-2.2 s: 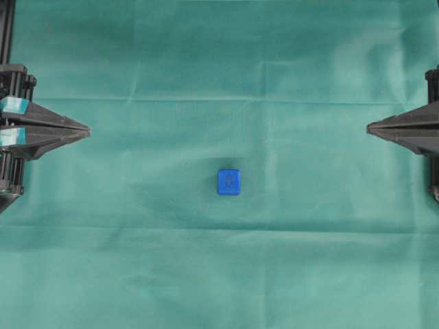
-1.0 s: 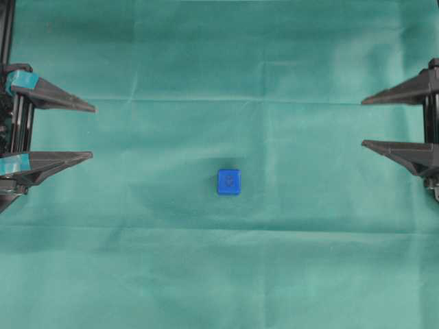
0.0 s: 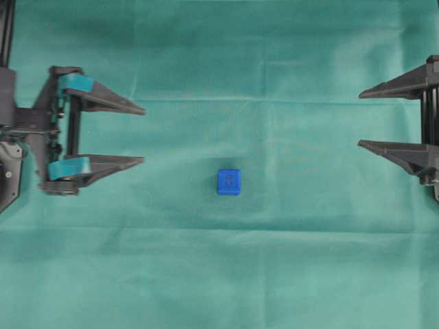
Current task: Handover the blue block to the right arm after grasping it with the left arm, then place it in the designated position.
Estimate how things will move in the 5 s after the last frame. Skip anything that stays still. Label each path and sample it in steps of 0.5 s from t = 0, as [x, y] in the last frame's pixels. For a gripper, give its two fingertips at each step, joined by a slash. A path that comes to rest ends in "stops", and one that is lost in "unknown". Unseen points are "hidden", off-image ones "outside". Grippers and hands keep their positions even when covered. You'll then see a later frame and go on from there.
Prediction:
robot's left gripper: [150, 104]/[146, 167] [217, 104]/[215, 167] [234, 102]/[235, 163] [237, 117]/[238, 174] [238, 123]/[239, 179] [238, 123]/[239, 179] [241, 125]/[241, 181] [240, 140]/[241, 191] [240, 152]/[241, 199] [236, 159]/[237, 202] [236, 170]/[236, 191]
robot's right gripper: [369, 149]/[367, 89] [369, 149]/[366, 89] [369, 148]/[367, 88] [369, 148]/[367, 88] [367, 149]/[365, 89] [367, 149]/[364, 89] [366, 147]/[365, 88] [365, 146]/[364, 87] [363, 142]/[363, 84] stops

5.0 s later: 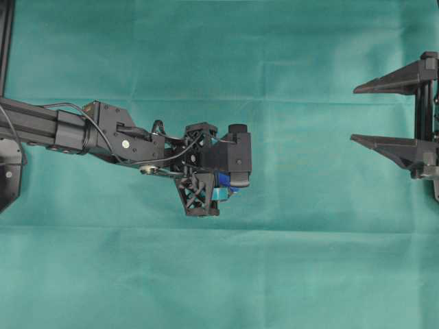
blue block: [228, 180] [228, 180] [228, 175] [225, 162] [222, 146] [222, 142] [221, 141] [220, 141] [213, 136] [198, 128] [197, 127]
robot's left gripper: [236, 170]/[236, 191] [236, 171]/[236, 191] [236, 167]/[236, 188] [235, 148]/[234, 174] [233, 132]/[232, 161] [233, 131]/[232, 160] [233, 130]/[232, 159] [233, 131]/[232, 160] [224, 126]/[223, 156] [210, 115]/[209, 146] [209, 115]/[208, 146]

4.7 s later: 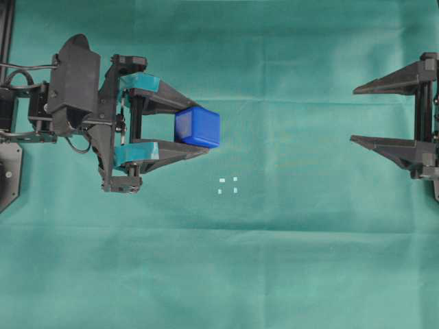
robot's right gripper: [360, 143]/[361, 85] [360, 144]/[361, 85] [360, 144]/[361, 85] [361, 144]/[365, 77] [359, 144]/[371, 91] [353, 145]/[363, 105] [354, 147]/[365, 109] [354, 148]/[365, 110] [349, 151]/[358, 113] [305, 154]/[305, 117] [246, 153]/[234, 118]

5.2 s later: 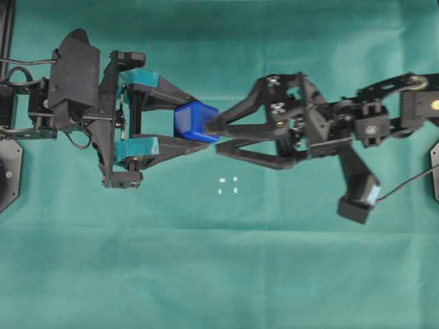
blue block: [196, 122] [195, 121] [195, 120] [195, 118] [195, 117] [193, 117] [191, 118] [212, 114] [227, 114] [231, 118] [239, 117]
robot's left gripper: [208, 111]/[208, 141] [207, 111]/[207, 141] [207, 111]/[207, 141] [207, 110]/[207, 140] [207, 109]/[207, 138] [205, 110]/[204, 140] [200, 99]/[197, 164] [177, 99]/[173, 165] stops
robot's right gripper: [225, 152]/[210, 118] [198, 149]/[180, 116] [198, 148]/[179, 115] [197, 135]/[182, 112] [196, 131]/[182, 107] [196, 131]/[181, 107] [196, 130]/[182, 106] [229, 130]/[217, 105] [232, 134]/[221, 108] [231, 141]/[225, 100] [235, 136]/[234, 94]

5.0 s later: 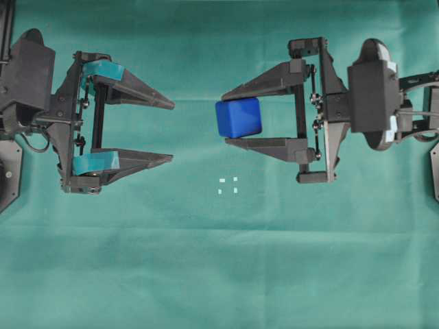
blue block: [239, 117] [240, 115] [240, 115] [240, 116] [241, 117] [247, 115] [261, 119] [264, 123] [264, 130] [251, 153] [236, 173]
robot's right gripper: [235, 136]/[234, 94] [236, 134]/[235, 92] [236, 135]/[235, 94] [236, 135]/[235, 94] [236, 135]/[235, 94] [240, 131]/[242, 92] [255, 138]/[260, 102] [255, 139]/[261, 103] [256, 143]/[262, 108] [241, 169]/[244, 137] [225, 190]/[228, 161]

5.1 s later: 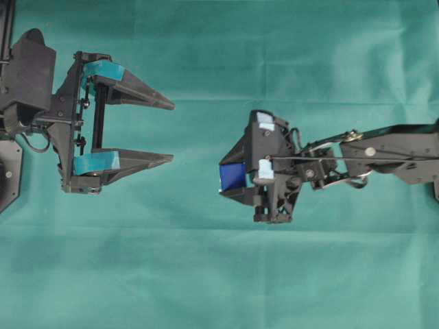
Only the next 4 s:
blue block: [233, 176] [225, 183] [222, 186] [223, 186] [227, 186] [231, 186] stops
robot's right gripper: [224, 192]/[226, 163] [214, 199]/[217, 173] [213, 199]/[216, 174] [213, 199]/[216, 174] [213, 204]/[220, 164] [212, 201]/[219, 160] [224, 176]/[234, 129] [247, 148]/[260, 96] [267, 131]/[281, 76]

